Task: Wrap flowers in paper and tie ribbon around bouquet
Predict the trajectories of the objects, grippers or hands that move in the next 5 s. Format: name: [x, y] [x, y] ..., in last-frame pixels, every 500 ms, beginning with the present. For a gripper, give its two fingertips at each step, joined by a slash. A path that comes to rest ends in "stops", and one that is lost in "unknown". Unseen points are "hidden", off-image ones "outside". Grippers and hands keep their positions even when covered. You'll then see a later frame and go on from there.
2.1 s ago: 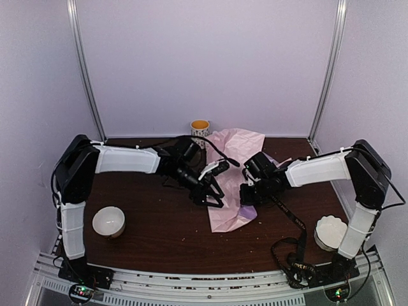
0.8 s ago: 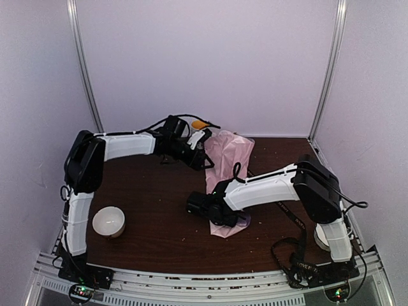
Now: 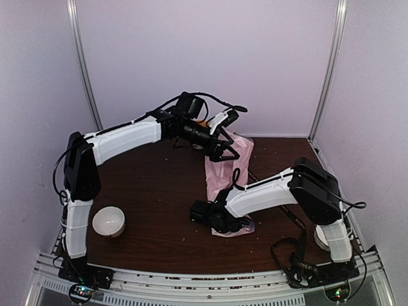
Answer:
robot's left gripper: [233, 144]/[238, 158] [234, 158]/[235, 161] [213, 148]/[213, 148] [205, 167]/[205, 167] [204, 166]/[204, 166] [202, 164]/[202, 164] stops
robot's right gripper: [239, 208]/[239, 208] [239, 208]/[239, 208] [244, 207]/[245, 203] [235, 218]/[237, 211] [240, 183]/[243, 182] [226, 233]/[226, 233] [228, 212]/[229, 211] [227, 225]/[228, 224] [234, 218]/[237, 215] [232, 223]/[241, 223] [236, 229]/[240, 229]

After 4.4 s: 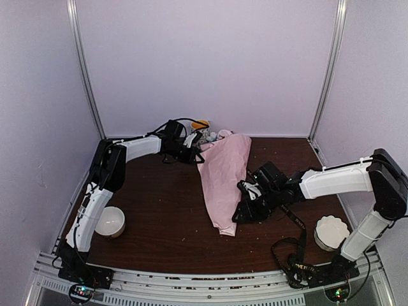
black lettered ribbon: [291, 237] [291, 237] [291, 237] [290, 238] [290, 210] [335, 183] [347, 203] [307, 226] [264, 244] stops
robot's right gripper: [233, 220]/[243, 219] [235, 228]/[236, 228] [269, 200]/[280, 199] [292, 220]/[305, 219] [288, 179]/[288, 179] [395, 38]/[395, 38] [345, 42]/[345, 42] [217, 218]/[219, 213] [220, 195]/[241, 182] [220, 201]/[238, 205] [224, 203]/[224, 203]

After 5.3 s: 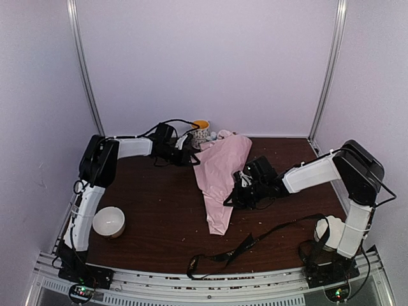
pink paper-wrapped bouquet: [221, 175] [221, 175] [221, 177] [221, 175] [221, 170] [222, 172] [222, 175] [220, 182] [219, 189] stops
black lettered ribbon: [264, 244] [264, 244] [264, 244] [264, 244] [236, 233] [218, 218] [198, 208] [208, 212] [214, 215] [210, 213] [211, 211]
robot's left gripper: [195, 163]/[200, 163] [216, 207]/[216, 222] [215, 238]/[210, 254] [205, 255]/[204, 259] [172, 212]/[172, 212] [151, 151]/[151, 151] [154, 131]/[154, 131] [184, 140]/[184, 140] [217, 179]/[217, 180] [213, 180]/[213, 180] [213, 181]/[213, 181]
robot's right gripper: [225, 204]/[225, 204] [226, 205]/[226, 205] [229, 207]/[229, 207] [230, 206]/[230, 206] [228, 194]/[228, 194] [230, 197]/[230, 197] [231, 202]/[231, 202] [223, 205]/[223, 205] [220, 221]/[228, 222] [258, 222]/[277, 218] [267, 245]/[278, 239]

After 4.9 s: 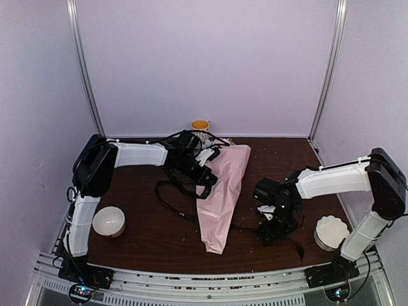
pink paper-wrapped bouquet: [221, 191] [221, 191] [223, 191] [227, 191] [229, 191] [229, 191] [229, 191] [230, 191] [230, 191] [228, 191] [223, 191]
black lettered ribbon: [208, 212] [226, 199] [225, 177] [222, 185] [225, 191] [227, 191] [227, 191] [227, 191] [227, 192] [225, 192] [223, 193]
robot's left gripper: [213, 181]/[213, 181] [211, 180]/[211, 180] [207, 175]/[207, 175] [200, 172]/[203, 174] [182, 165]/[192, 170] [194, 179]/[202, 184] [226, 200]/[235, 205] [215, 200]/[226, 205] [229, 207]/[234, 209] [203, 200]/[203, 200] [197, 199]/[197, 199]
robot's right gripper: [265, 246]/[280, 237] [306, 169]/[306, 169] [268, 105]/[268, 105] [219, 152]/[219, 152] [216, 167]/[216, 167] [215, 169]/[215, 169] [217, 168]/[217, 168] [218, 169]/[218, 169] [218, 169]/[218, 169] [213, 153]/[213, 153] [200, 170]/[200, 170]

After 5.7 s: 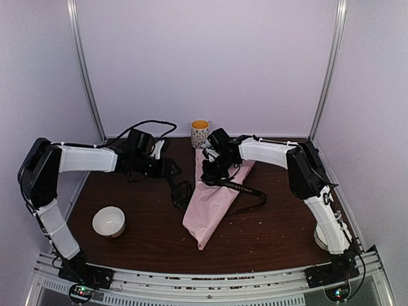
robot's left gripper: [172, 173]/[182, 172] [163, 172]/[174, 173] [178, 187]/[183, 188] [206, 162]/[206, 162] [218, 176]/[218, 176] [212, 178]/[213, 181] [204, 173]/[210, 180] [192, 166]/[199, 168] [195, 174]/[203, 176] [201, 175]/[201, 175] [198, 176]/[198, 176]
robot's right gripper: [205, 180]/[205, 180] [205, 182]/[205, 182] [205, 182]/[205, 182] [204, 182]/[204, 182] [201, 182]/[202, 182] [199, 176]/[204, 177] [201, 173]/[205, 174] stops

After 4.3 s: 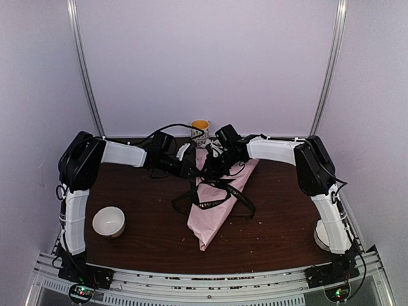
robot's left gripper: [199, 174]/[201, 175] [199, 175]/[199, 175] [197, 176]/[197, 176] [196, 176]/[196, 176] [196, 176]/[196, 176] [195, 179]/[195, 179] [189, 181]/[192, 182] [205, 166]/[209, 178] [204, 176]/[206, 187] [190, 176]/[193, 182] [192, 184]/[194, 187]
robot's right gripper: [201, 175]/[204, 176] [202, 175]/[204, 176] [205, 171]/[207, 172] [223, 162]/[231, 162] [224, 195]/[230, 192] [232, 165]/[232, 165] [238, 164]/[238, 164] [232, 170]/[232, 170] stops

